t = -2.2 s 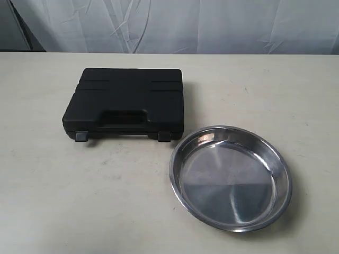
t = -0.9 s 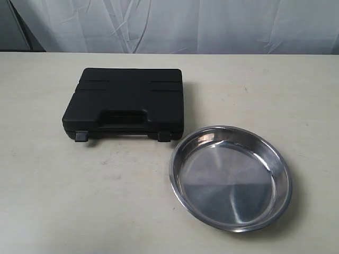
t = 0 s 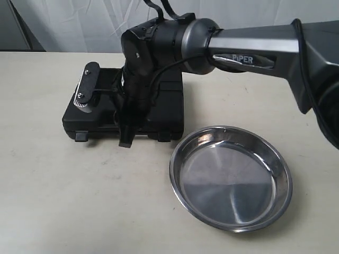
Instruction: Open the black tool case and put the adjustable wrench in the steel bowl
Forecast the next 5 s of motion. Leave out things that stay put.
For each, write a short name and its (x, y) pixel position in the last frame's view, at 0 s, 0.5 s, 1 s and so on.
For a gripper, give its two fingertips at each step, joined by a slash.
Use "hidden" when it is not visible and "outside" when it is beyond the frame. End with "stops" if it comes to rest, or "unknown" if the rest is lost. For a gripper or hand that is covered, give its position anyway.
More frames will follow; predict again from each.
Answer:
black tool case: (125, 104) (125, 104) (125, 104) (125, 104) (125, 104) (125, 104) (126, 105) (129, 106) (135, 100) (141, 94) (153, 85)
adjustable wrench with black handle: hidden hidden hidden hidden hidden hidden hidden hidden hidden (147, 108) (155, 101)
robot's right gripper: (125, 131)/(128, 117) (126, 143)/(129, 126) (127, 142)/(131, 123) (128, 135)/(130, 126) (126, 146)/(129, 126) (122, 140)/(126, 120) (124, 137)/(126, 129) (122, 132)/(124, 124) (113, 107)/(116, 98) (125, 51)/(127, 44) (150, 33)/(152, 26)

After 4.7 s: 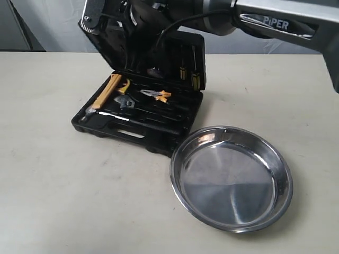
black tool case: (144, 92) (159, 81) (154, 88) (152, 92) (164, 90) (172, 92) (173, 97) (174, 103) stops
adjustable wrench with black handle: (147, 108) (161, 96) (155, 105) (149, 113) (155, 112) (159, 112) stops
robot's right gripper: (138, 37)/(140, 31) (155, 36)/(157, 29) (138, 51)/(141, 45) (155, 23)/(158, 17) (182, 14)/(185, 8) (195, 17)/outside (155, 49)/(156, 49) (179, 113)/(179, 113) (157, 84)/(157, 84) (149, 105)/(156, 97) (147, 115)/(159, 105)

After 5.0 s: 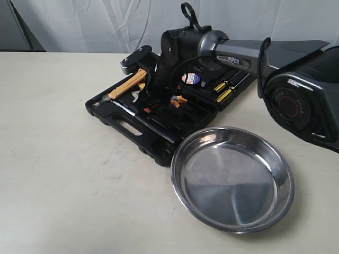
adjustable wrench with black handle: (158, 110) (158, 110) (158, 109) (158, 105) (174, 103) (202, 117) (217, 156) (229, 187) stops
robot's right gripper: (147, 115)/(159, 105) (149, 120)/(162, 111) (150, 117)/(157, 111) (145, 99)/(153, 93) (154, 96)/(163, 90) (212, 139)/(223, 133) (215, 167)/(226, 161) (215, 175)/(232, 166) (241, 129)/(241, 129) (302, 116)/(302, 116) outside

